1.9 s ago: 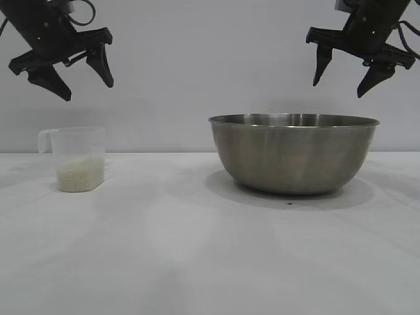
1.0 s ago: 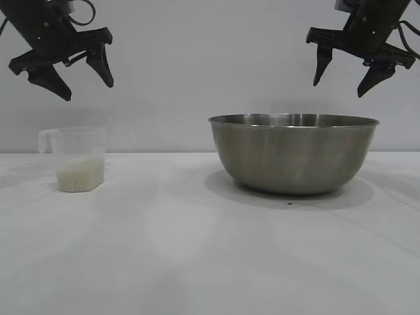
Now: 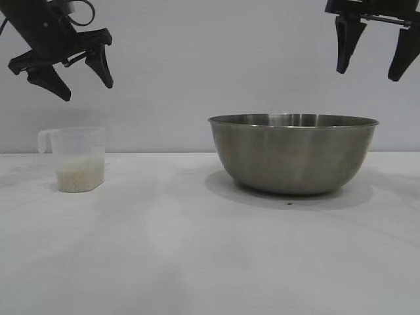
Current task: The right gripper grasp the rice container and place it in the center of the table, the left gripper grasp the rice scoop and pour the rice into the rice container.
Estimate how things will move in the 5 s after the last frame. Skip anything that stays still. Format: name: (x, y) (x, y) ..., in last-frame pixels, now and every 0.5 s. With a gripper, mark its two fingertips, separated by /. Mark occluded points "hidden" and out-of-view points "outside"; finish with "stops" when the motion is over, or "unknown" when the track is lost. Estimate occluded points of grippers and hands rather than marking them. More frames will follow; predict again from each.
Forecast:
stainless steel bowl: (293, 153) (293, 153) (293, 153) (279, 153) (237, 154) (220, 159) stops
right gripper: (341, 72)/(393, 80) (334, 124)/(386, 134) (346, 142)/(369, 149) (346, 139)/(350, 141) (308, 130)/(312, 132) (292, 137)/(296, 139) (277, 138)/(305, 147) (286, 115)/(318, 126) (331, 69)/(365, 77) outside outside

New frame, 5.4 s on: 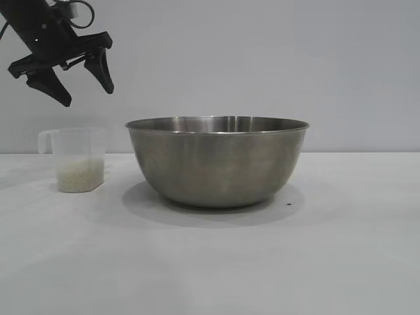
left gripper: (68, 106)/(111, 93) (65, 106)/(108, 94) (64, 106)/(106, 96) (55, 88)/(97, 81) (46, 69)/(88, 66) (28, 57)/(72, 56) (1, 53)/(41, 51) (0, 50)/(1, 47) outside outside outside

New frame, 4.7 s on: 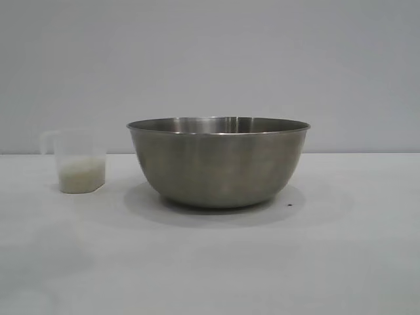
clear plastic measuring cup: (77, 159) (77, 159) (77, 159) (77, 159) (77, 159) (78, 159) (80, 160) (84, 160) (88, 159) (92, 136) (107, 88)
left gripper: outside (0, 151)/(20, 156) (18, 138)/(30, 129) (37, 145)/(49, 134) (33, 148)/(44, 137) (40, 147)/(48, 137) (52, 146)/(58, 138) (63, 152)/(70, 147) (74, 146)/(79, 143) (82, 120)/(86, 119) (93, 72)/(97, 68)

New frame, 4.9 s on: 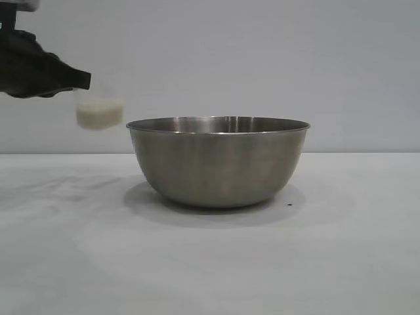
clear plastic measuring cup: (98, 98) (136, 55) (182, 55) (200, 70) (202, 70) (203, 70) (205, 67) (208, 60) (211, 61) (213, 62) (209, 54)
left gripper: (85, 82)/(89, 81) (117, 42)/(123, 30) (171, 27)/(177, 20) (197, 34)/(201, 30) (203, 34)/(208, 29) (208, 32)/(214, 27) (215, 31)/(222, 25) (226, 28)/(232, 22) (233, 29)/(240, 23) (234, 28)/(241, 22) (211, 22)/(218, 16)

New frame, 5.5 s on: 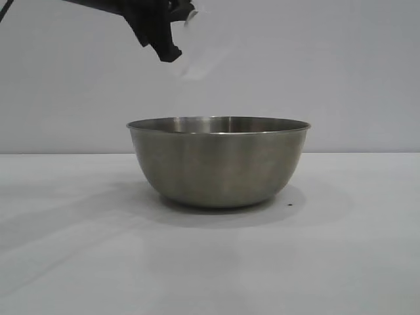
clear plastic measuring cup: (204, 45) (151, 65) (98, 84) (88, 131) (94, 156) stops
left gripper: (188, 16)/(194, 10) (145, 40)/(150, 36) (102, 64)/(106, 62) (92, 113)/(96, 112) (92, 142)/(97, 141) (77, 147)/(96, 150) (67, 147)/(93, 151) (56, 129)/(73, 138) (42, 104)/(47, 120) (34, 67)/(57, 97) (8, 30)/(40, 75)

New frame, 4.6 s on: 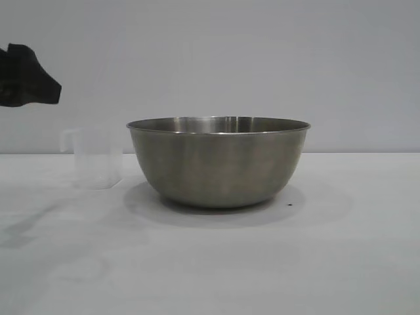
left gripper: (33, 62)/(59, 94) (5, 28)/(39, 73) outside outside outside outside outside outside outside outside outside

